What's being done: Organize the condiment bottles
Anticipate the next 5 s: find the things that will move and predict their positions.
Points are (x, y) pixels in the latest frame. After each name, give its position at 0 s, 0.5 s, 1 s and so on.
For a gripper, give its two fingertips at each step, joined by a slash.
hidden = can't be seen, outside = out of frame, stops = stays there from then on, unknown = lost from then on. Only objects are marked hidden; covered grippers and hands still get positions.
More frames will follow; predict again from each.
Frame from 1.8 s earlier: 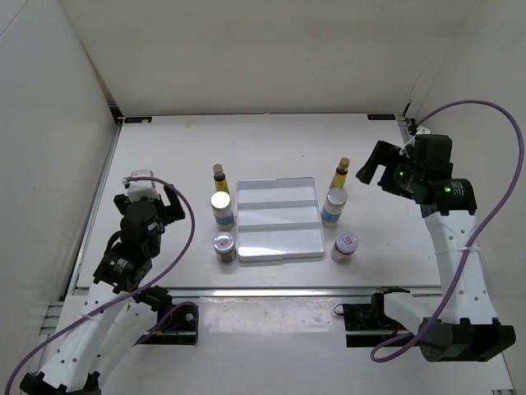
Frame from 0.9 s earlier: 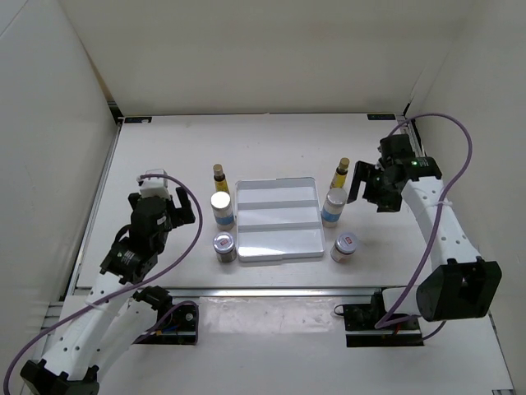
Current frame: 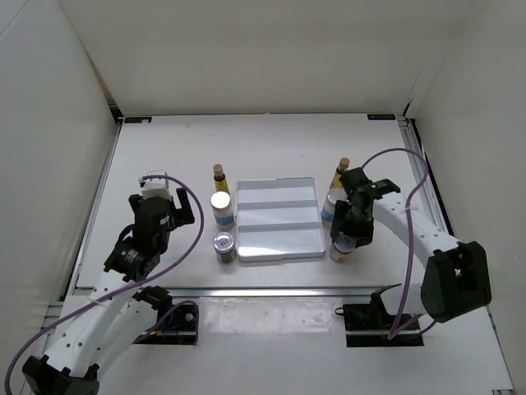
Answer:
short jar with silver lid and light label: (342, 248) (325, 218) (309, 229) (309, 235) stops
short dark jar with silver lid: (224, 247) (224, 247) (224, 247) (224, 247) (224, 247) (224, 247) (223, 247) (222, 248) (224, 240) (229, 230) (244, 235)
robot's left gripper: (157, 206)/(186, 202) (157, 206)/(186, 202) (157, 206)/(187, 202) (165, 207)/(195, 205) (182, 210)/(209, 210) (207, 221)/(231, 226) (212, 235)/(236, 238) (217, 236)/(235, 239) (213, 221)/(231, 224) (224, 217)/(242, 221) (240, 220)/(257, 224)
robot's right gripper: (334, 241)/(354, 245) (315, 215)/(337, 215) (300, 225)/(320, 225) (299, 229)/(321, 229) (296, 228)/(325, 226) (291, 226)/(321, 223) (291, 227)/(321, 225) (291, 227)/(321, 225) (293, 230)/(323, 228) (294, 231)/(324, 229) (299, 232)/(329, 230)

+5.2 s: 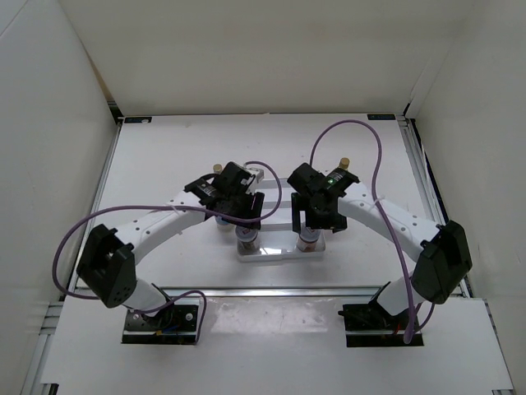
white shaker with blue label: hidden (333, 207) (333, 207) (325, 206) (316, 204) (307, 203) stops
white shaker with blue label: (223, 211) (223, 211) hidden hidden hidden (223, 211) (223, 211) (223, 211) (224, 206) (227, 187) (240, 192)
robot's left gripper: (243, 223)/(260, 227) (247, 224)/(266, 231) (220, 200)/(246, 210) (207, 213)/(233, 222) (204, 211)/(230, 220) (201, 210)/(228, 218) (201, 205)/(228, 213) (214, 187)/(242, 192) (211, 198)/(237, 202) (212, 196)/(232, 199) (224, 181)/(244, 184)
robot's right gripper: (301, 231)/(332, 230) (315, 221)/(346, 220) (327, 199)/(357, 201) (326, 198)/(345, 199) (325, 175)/(345, 175) (300, 196)/(319, 194) (293, 193)/(322, 191) (300, 186)/(331, 185) (307, 193)/(337, 192) (312, 193)/(343, 193) (314, 195)/(345, 195)

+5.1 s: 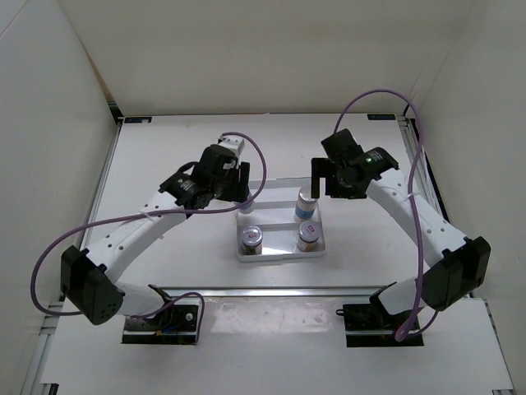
white shaker with blue label: (243, 196) (251, 204) (254, 206) stops
slim yellow-label bottle: hidden (339, 175) (339, 175) (339, 175) (339, 175) (340, 173) (332, 168) (306, 174) (305, 186) stops
robot's left gripper: (228, 188)/(248, 191) (241, 199)/(259, 204) (240, 186)/(265, 194) (189, 194)/(218, 197) (184, 198)/(212, 200) (183, 200)/(212, 201) (184, 198)/(212, 200) (184, 198)/(212, 199) (182, 197)/(211, 198) (198, 159)/(226, 159) (208, 173)/(232, 173)
robot's right gripper: (316, 195)/(347, 196) (327, 196)/(359, 198) (337, 190)/(366, 194) (338, 171)/(358, 174) (338, 159)/(351, 161) (341, 163)/(349, 165) (334, 142)/(343, 143) (303, 166)/(311, 166) (295, 174)/(322, 171) (312, 150)/(344, 148) (323, 169)/(354, 168)

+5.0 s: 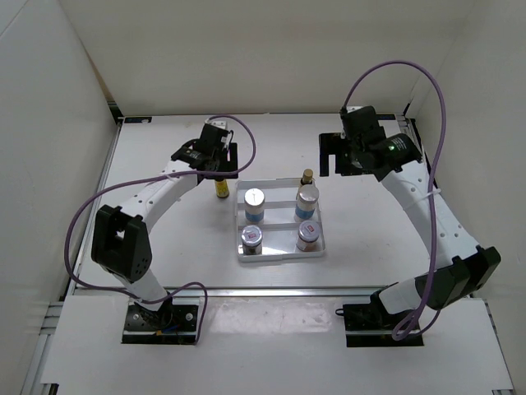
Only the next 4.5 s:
slim yellow-label bottle: (220, 181) (220, 181) (224, 178) (234, 169) (242, 173) (243, 174) (251, 183) (254, 187) stops
robot's left gripper: (208, 173)/(232, 173) (210, 174)/(226, 173) (213, 173)/(222, 172) (225, 162)/(235, 162) (235, 167)/(245, 167) (237, 168)/(247, 168) (244, 176)/(253, 177) (246, 181)/(255, 182) (240, 170)/(266, 174) (189, 154)/(222, 156)
robot's right gripper: (323, 169)/(354, 168) (327, 168)/(359, 167) (327, 172)/(358, 170) (324, 173)/(355, 172) (327, 179)/(358, 178) (327, 181)/(359, 180) (327, 182)/(359, 181) (327, 182)/(359, 182) (330, 182)/(362, 182) (337, 187)/(369, 188)

